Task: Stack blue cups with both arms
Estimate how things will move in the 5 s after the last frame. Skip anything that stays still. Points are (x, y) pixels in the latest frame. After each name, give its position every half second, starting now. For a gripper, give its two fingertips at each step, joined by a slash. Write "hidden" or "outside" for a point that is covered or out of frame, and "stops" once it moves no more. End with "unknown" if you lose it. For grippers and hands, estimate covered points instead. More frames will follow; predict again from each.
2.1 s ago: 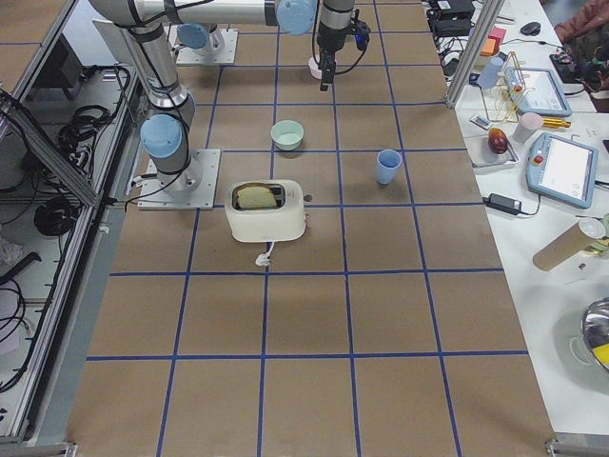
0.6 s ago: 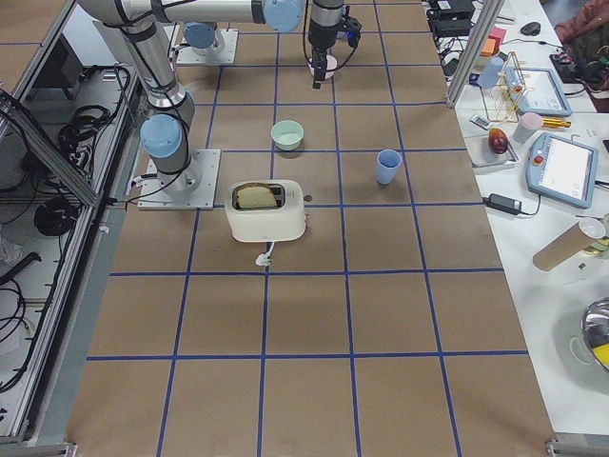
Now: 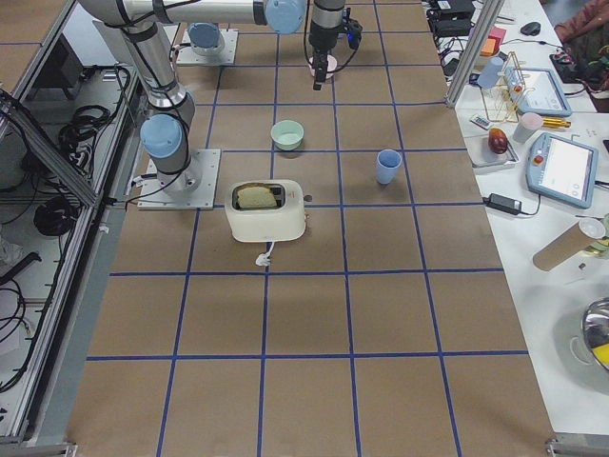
blue cup: (388, 166) (388, 166) (388, 166) (388, 166) (388, 166) (387, 166) (386, 167) (383, 163) (374, 140) (361, 110) (340, 73)
blue cup: hidden hidden hidden (350, 12) (356, 17) (347, 49) (338, 80) (336, 93) stops
robot's left gripper: (339, 12)/(336, 24) (339, 17)/(336, 27) (340, 21)/(340, 21) (350, 10)/(350, 11) (360, 13)/(360, 14) (350, 48)/(351, 49) (341, 80)/(341, 81) (338, 89)/(339, 92) (339, 73)/(343, 88) (352, 19)/(357, 32) outside
robot's right gripper: (316, 72)/(317, 91) (335, 91)/(337, 110) (374, 118)/(379, 139) (400, 145)/(406, 165) (392, 159)/(398, 180) (385, 161)/(390, 182) (385, 166)/(388, 178) (386, 171)/(387, 172) (384, 158)/(385, 159) (366, 118)/(366, 119) (343, 80)/(343, 81)

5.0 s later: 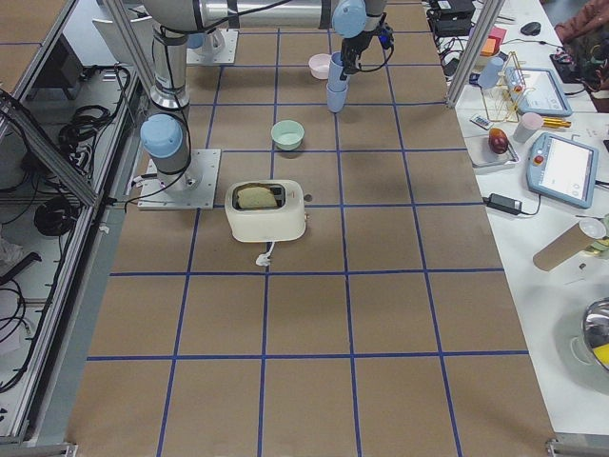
blue cup: (339, 71) (337, 68) (337, 70) (336, 73) (336, 77) (336, 83) stops
robot's right gripper: (342, 79)/(342, 81) (339, 73)/(339, 74) (338, 75)/(339, 75) (338, 78)/(338, 78) (339, 80)/(339, 80) (342, 80)/(343, 86) (345, 67)/(349, 84) (345, 54)/(348, 73) (339, 59)/(343, 78) (326, 65)/(329, 84) (323, 72)/(326, 90)

